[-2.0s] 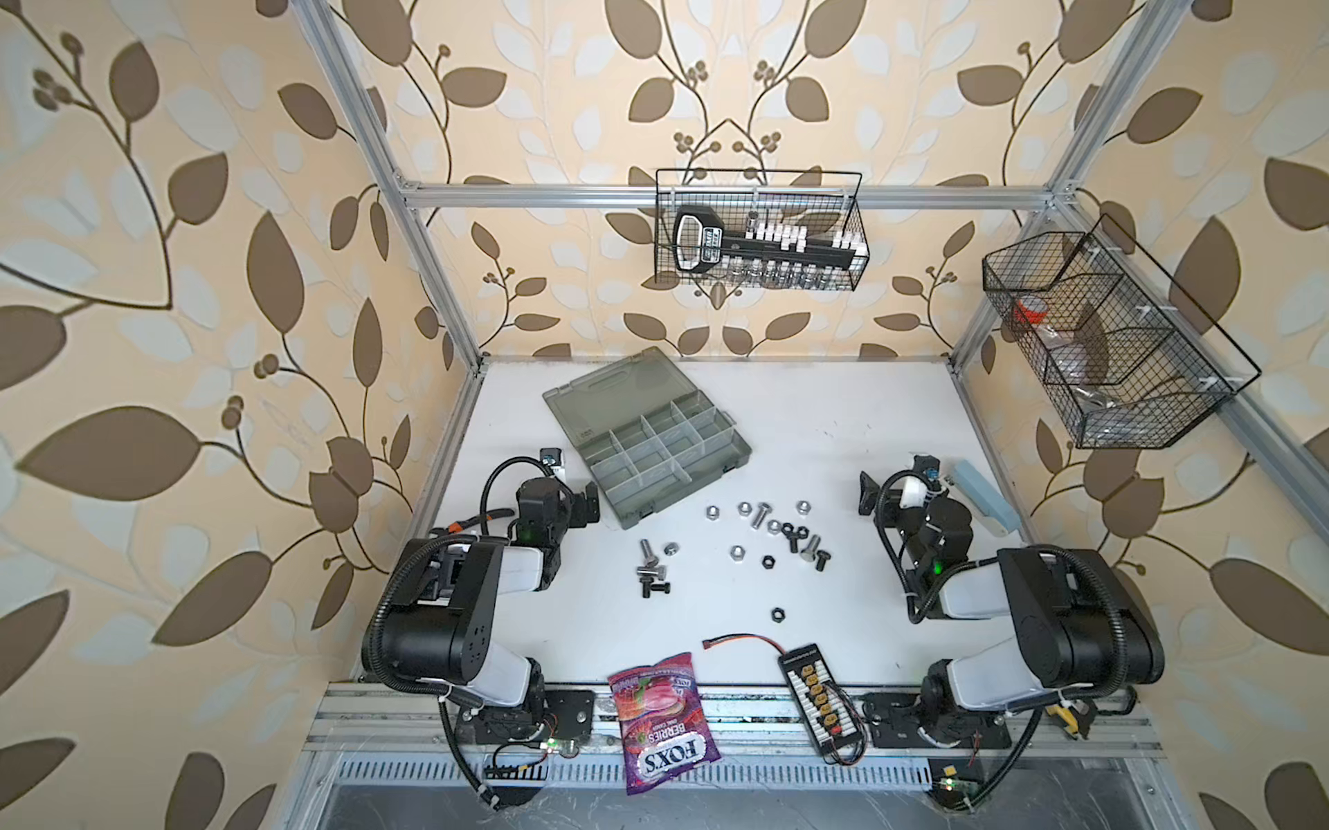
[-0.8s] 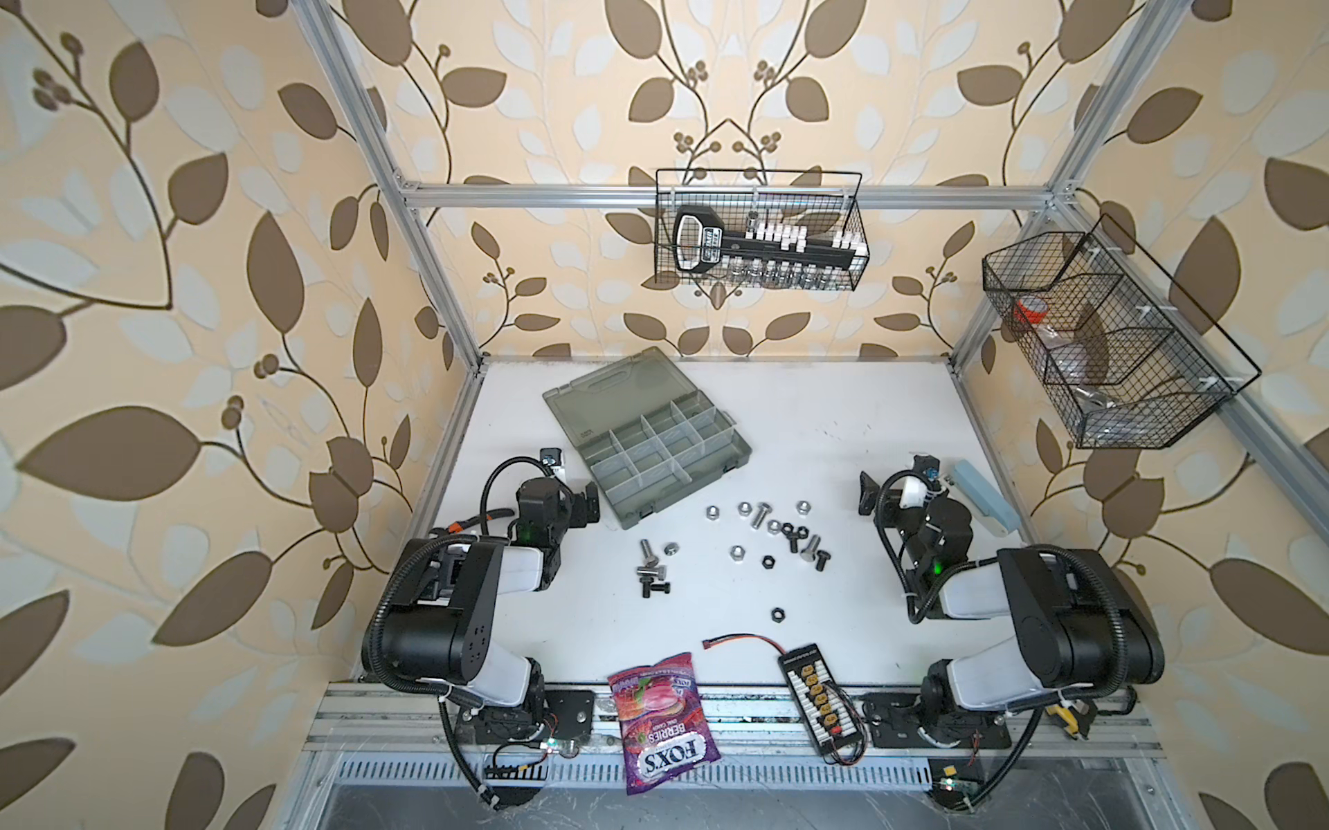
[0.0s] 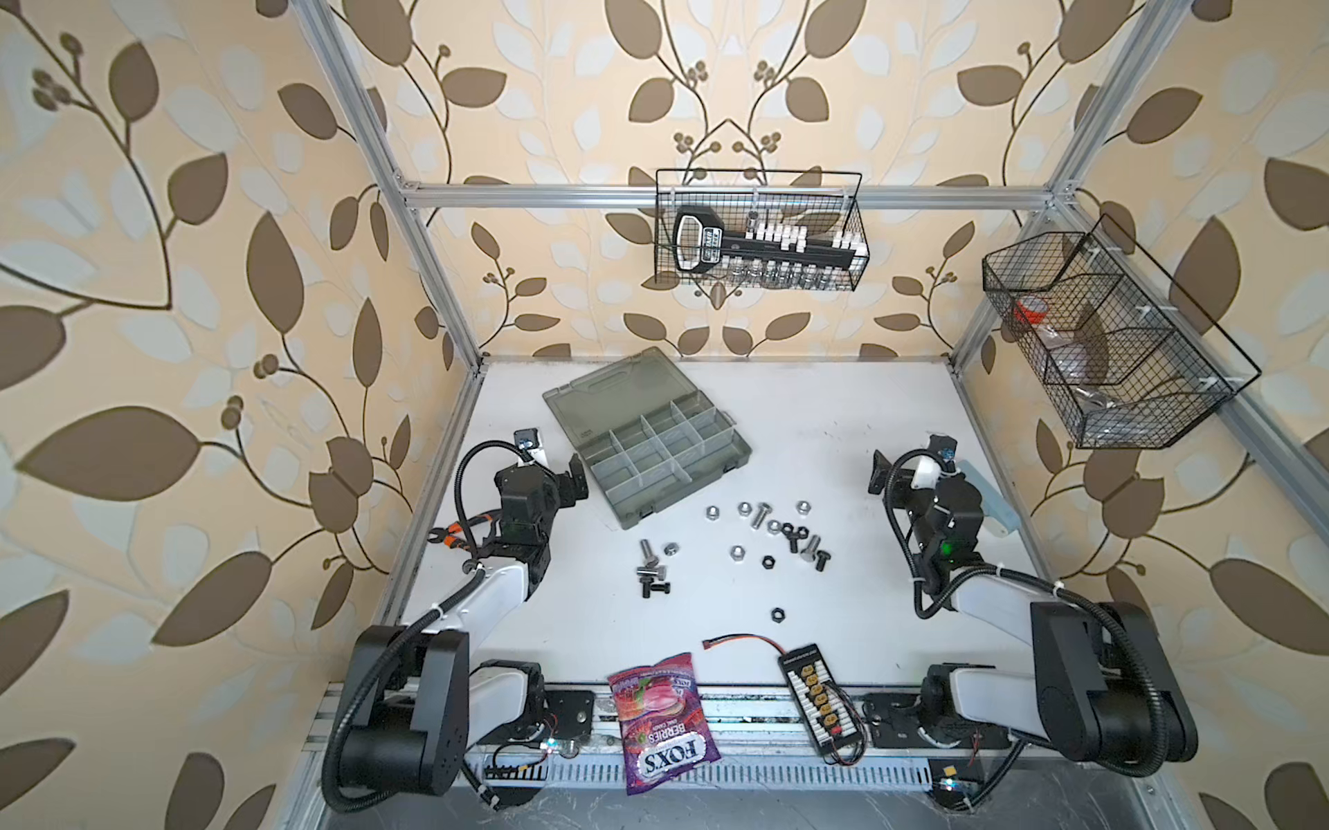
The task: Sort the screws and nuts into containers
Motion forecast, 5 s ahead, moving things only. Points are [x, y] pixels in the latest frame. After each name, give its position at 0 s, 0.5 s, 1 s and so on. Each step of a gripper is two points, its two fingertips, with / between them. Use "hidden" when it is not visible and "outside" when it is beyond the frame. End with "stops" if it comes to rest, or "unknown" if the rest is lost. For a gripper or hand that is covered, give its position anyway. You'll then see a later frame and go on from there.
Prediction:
robot's left gripper: [523, 465]/[575, 458] [521, 468]/[571, 451] [585, 502]/[635, 493] [614, 536]/[666, 534] [618, 540]/[670, 539] [630, 540]/[670, 536] [632, 549]/[657, 544] [633, 550]/[651, 547] [638, 548]/[649, 546] [641, 547]/[648, 546] [653, 540]/[660, 539]
robot's right gripper: [877, 453]/[929, 458] [872, 454]/[924, 468] [882, 455]/[934, 475] stops

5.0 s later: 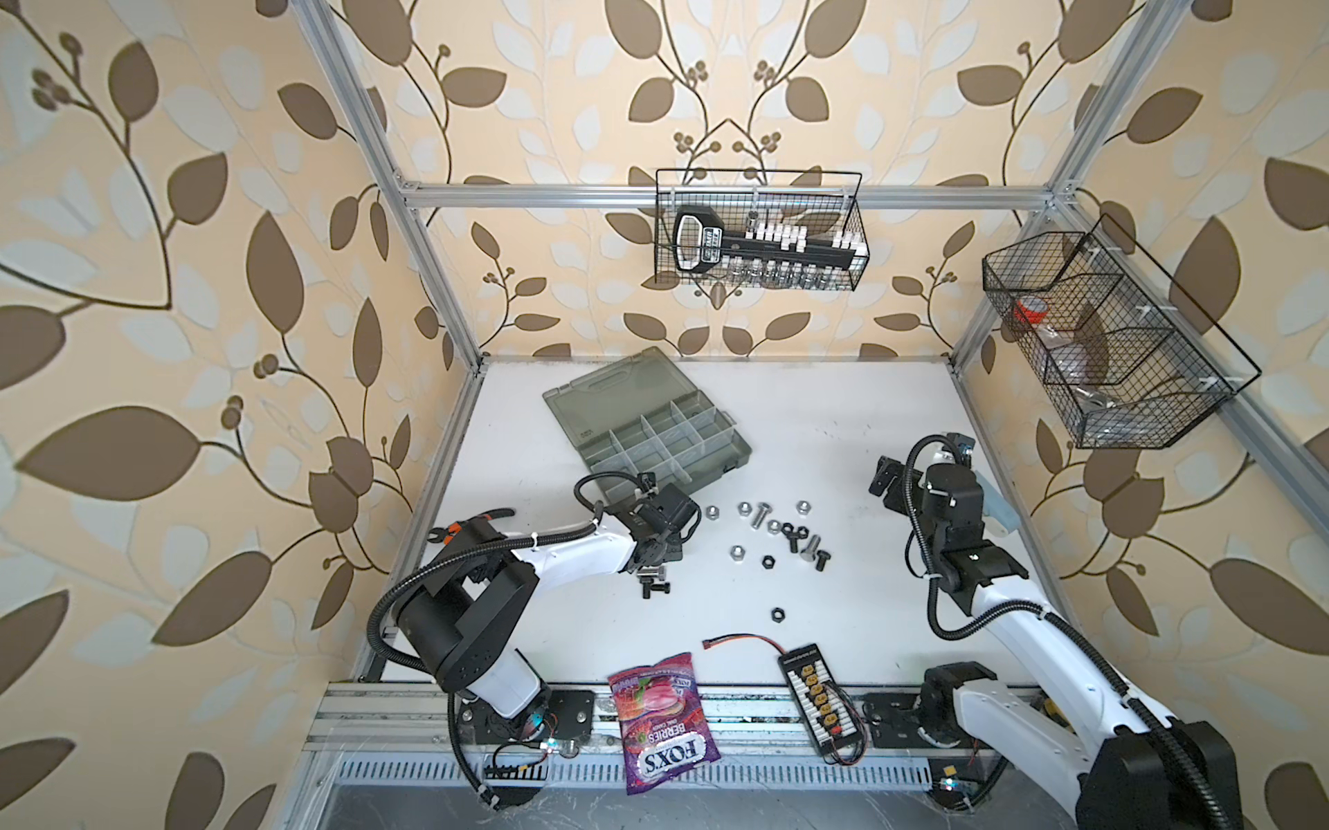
robot's left gripper: [652, 542]/[659, 541] [669, 484]/[676, 484] [651, 464]/[658, 465] [646, 471]/[653, 472] [648, 480]/[661, 483] [643, 465]/[664, 469] [627, 522]/[658, 532] [621, 561]/[659, 567] [620, 571]/[658, 577] [627, 564]/[662, 570] [629, 550]/[662, 556]

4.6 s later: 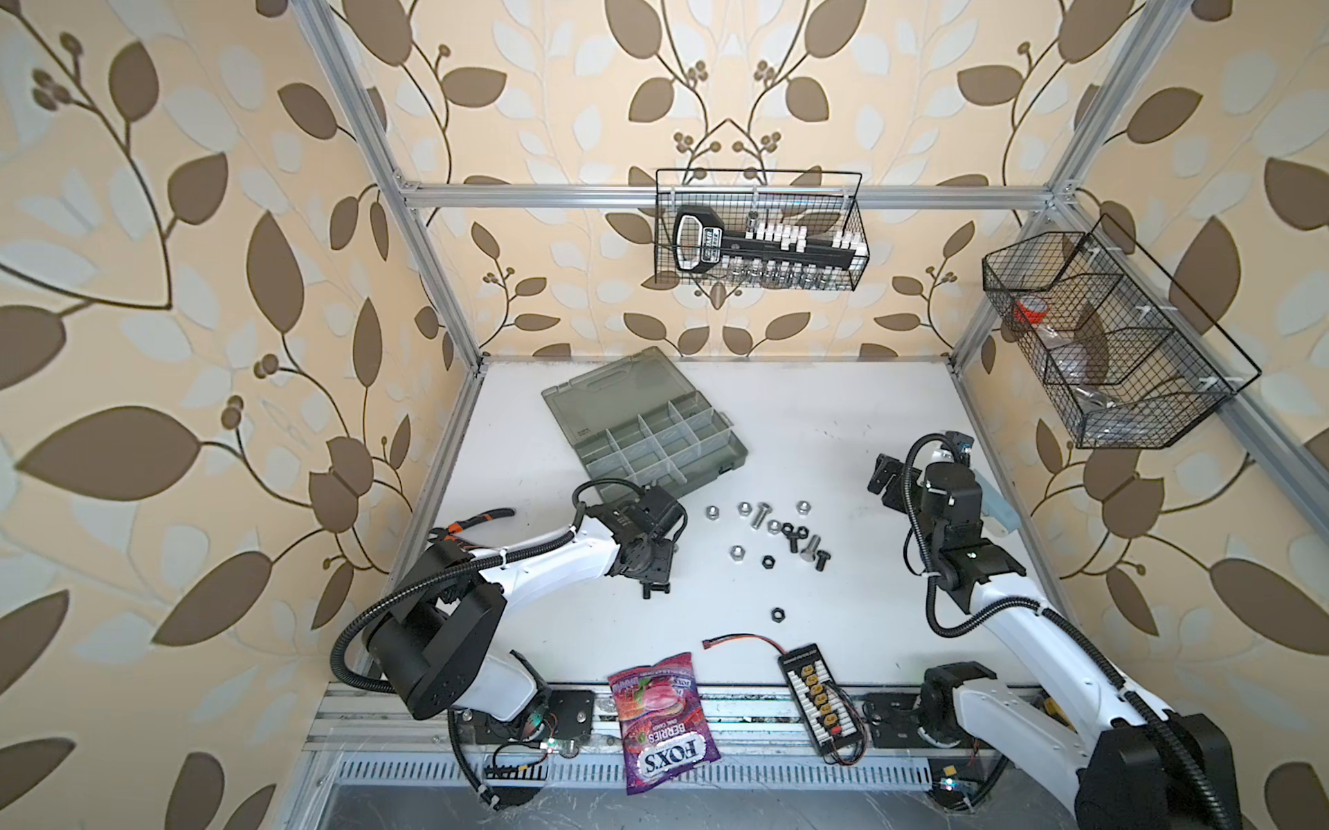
robot's left gripper: [628, 560]/[661, 566] [635, 550]/[666, 556] [645, 556]/[667, 561] [646, 564]/[661, 567] [647, 559]/[655, 560] [658, 490]/[665, 491] [641, 478]/[648, 480] [640, 479]/[657, 486] [650, 467]/[673, 473] [729, 501]/[750, 508] [758, 516]/[772, 522]

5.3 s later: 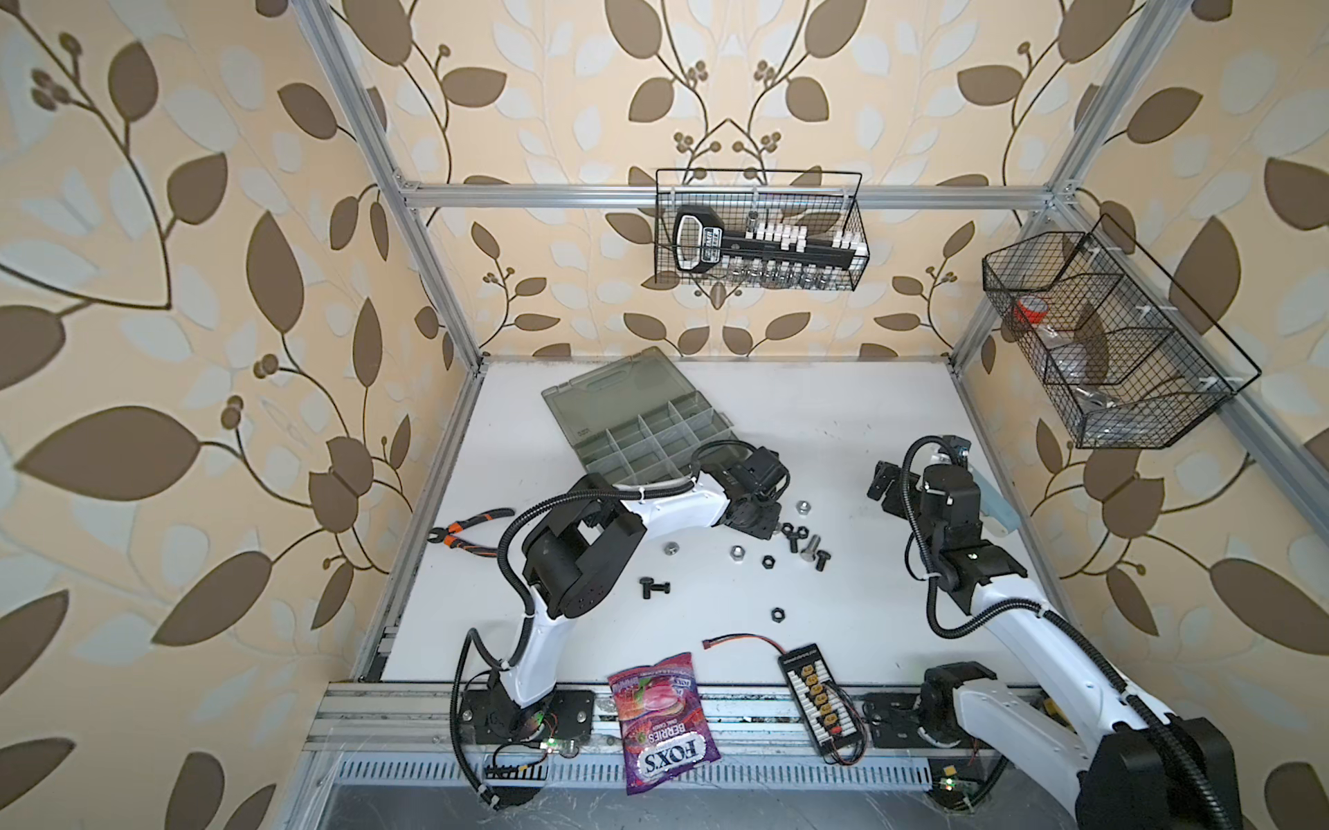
robot's left gripper: [755, 519]/[768, 525] [753, 516]/[765, 521] [760, 513]/[768, 516] [759, 515]/[765, 517] [737, 479]/[744, 482] [650, 464]/[657, 465] [645, 471]/[652, 473] [645, 483]/[656, 486] [650, 473]/[666, 478] [727, 489]/[745, 496] [797, 523]/[810, 529]

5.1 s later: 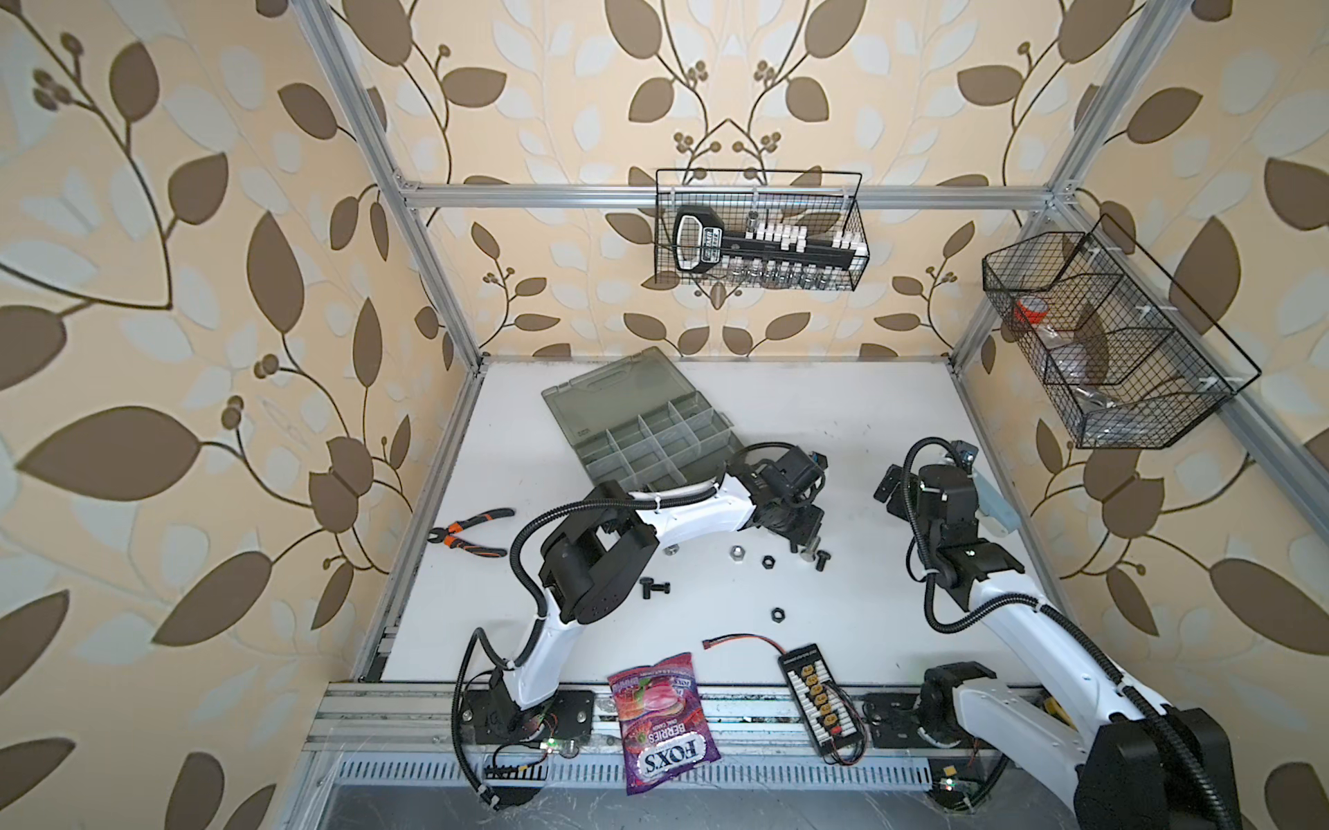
robot's left gripper: [805, 527]/[817, 533] [814, 532]/[823, 537] [808, 537]/[817, 542] [810, 548]/[821, 555] [802, 547]/[814, 554] [803, 544]/[813, 550] [803, 547]/[809, 551] [801, 537]/[807, 541] [749, 484]/[755, 488] [652, 466]/[659, 468] [628, 482]/[635, 484]

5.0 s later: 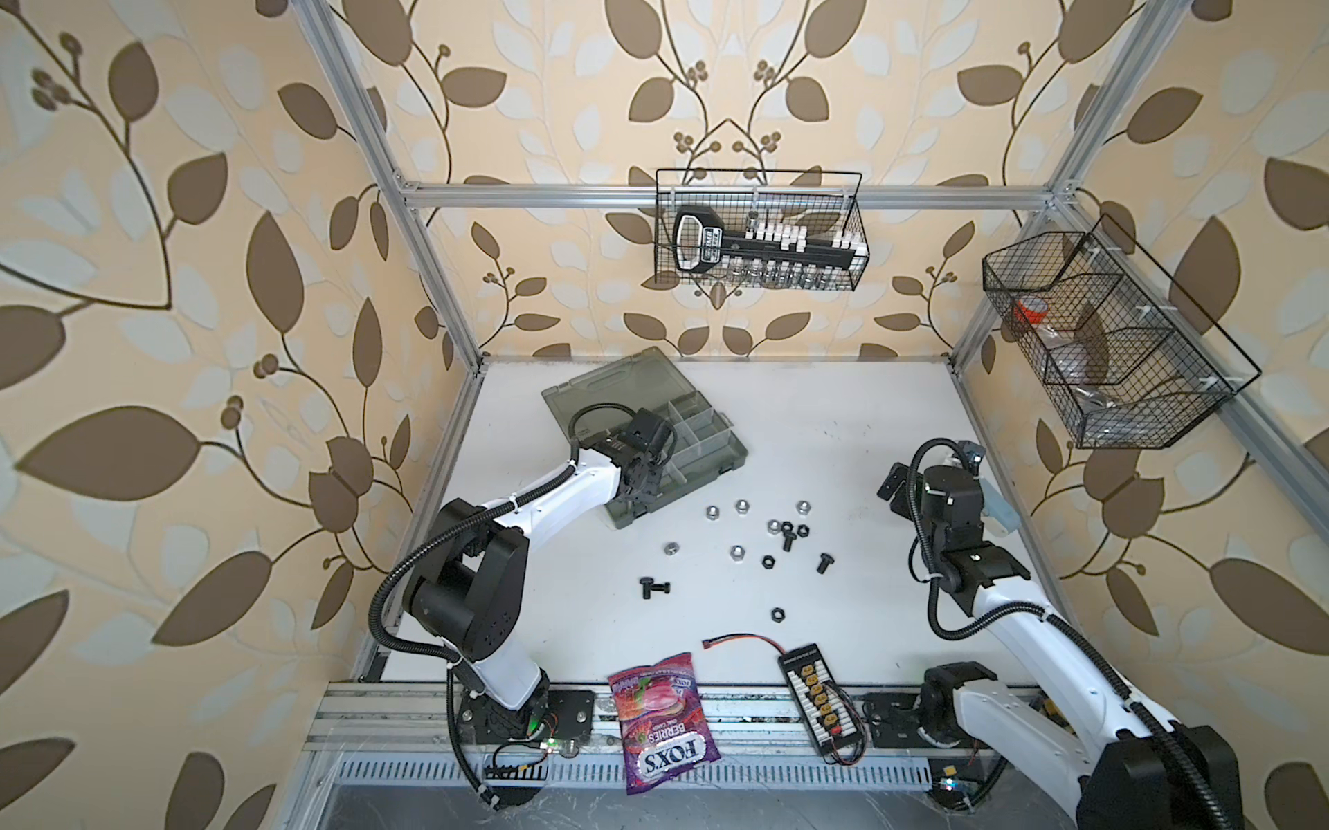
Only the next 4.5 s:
robot's left gripper: [628, 482]/[635, 484] [623, 488]/[630, 490] [617, 492]/[629, 495] [614, 489]/[632, 493] [611, 471]/[654, 471] [588, 487]/[641, 477] [574, 492]/[627, 479] stops
robot's right gripper: [895, 467]/[947, 492] [895, 467]/[947, 492] [895, 467]/[947, 492] [884, 471]/[935, 494] [852, 495]/[890, 509] [812, 547]/[846, 554] [807, 553]/[837, 559] [813, 563]/[837, 568] [820, 561]/[829, 563] [822, 561]/[828, 563]

